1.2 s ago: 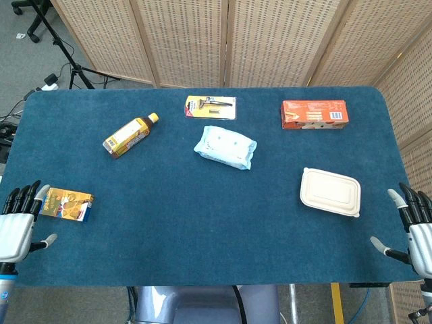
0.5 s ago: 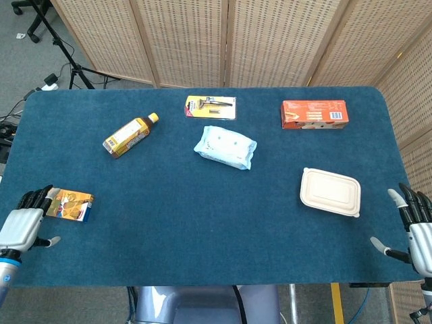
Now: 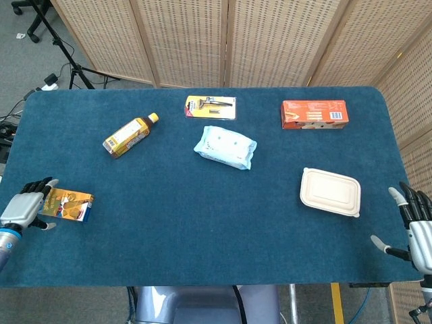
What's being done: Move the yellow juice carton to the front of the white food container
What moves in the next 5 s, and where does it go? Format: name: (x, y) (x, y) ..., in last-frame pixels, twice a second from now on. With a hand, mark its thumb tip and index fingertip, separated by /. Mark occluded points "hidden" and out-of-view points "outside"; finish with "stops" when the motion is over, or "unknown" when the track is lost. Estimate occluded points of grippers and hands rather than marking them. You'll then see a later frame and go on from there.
yellow juice carton: (66, 205) (73, 203) (125, 197) (180, 198) (190, 198) (190, 198) (190, 198) (190, 198) (191, 197) (191, 194) (189, 184)
left robot hand: (55, 225)/(57, 180) (68, 220)/(73, 184) (115, 211)/(129, 176) (171, 212)/(188, 171) (124, 202)/(129, 154) (60, 208)/(45, 158) (44, 210)/(24, 160) (41, 210)/(19, 159) (41, 209)/(19, 158) (42, 209)/(21, 158) (43, 209)/(23, 158)
right robot hand: (372, 237)/(389, 189) (374, 236)/(393, 187) (376, 235)/(396, 186) (379, 233)/(399, 185) (356, 238)/(366, 189) (291, 239)/(276, 193) (227, 237)/(202, 197) (187, 231)/(160, 196) (191, 217)/(171, 180) (196, 211)/(181, 172) (196, 204)/(182, 163)

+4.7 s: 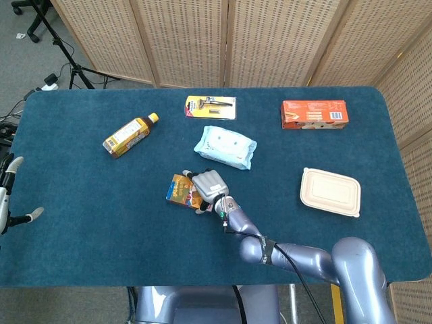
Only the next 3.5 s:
yellow juice carton: (192, 194) (188, 178) (260, 178) (310, 217) (317, 232) (317, 234) (319, 231) (319, 231)
left robot hand: (43, 209)/(22, 158) (44, 210)/(23, 159) (51, 213)/(35, 162) (57, 214)/(43, 163) stops
right robot hand: (196, 211)/(184, 172) (196, 198)/(180, 158) (268, 197)/(253, 157) (319, 237)/(301, 196) (326, 251)/(307, 212) (329, 254)/(310, 215) (340, 250)/(323, 208) (347, 246)/(333, 202)

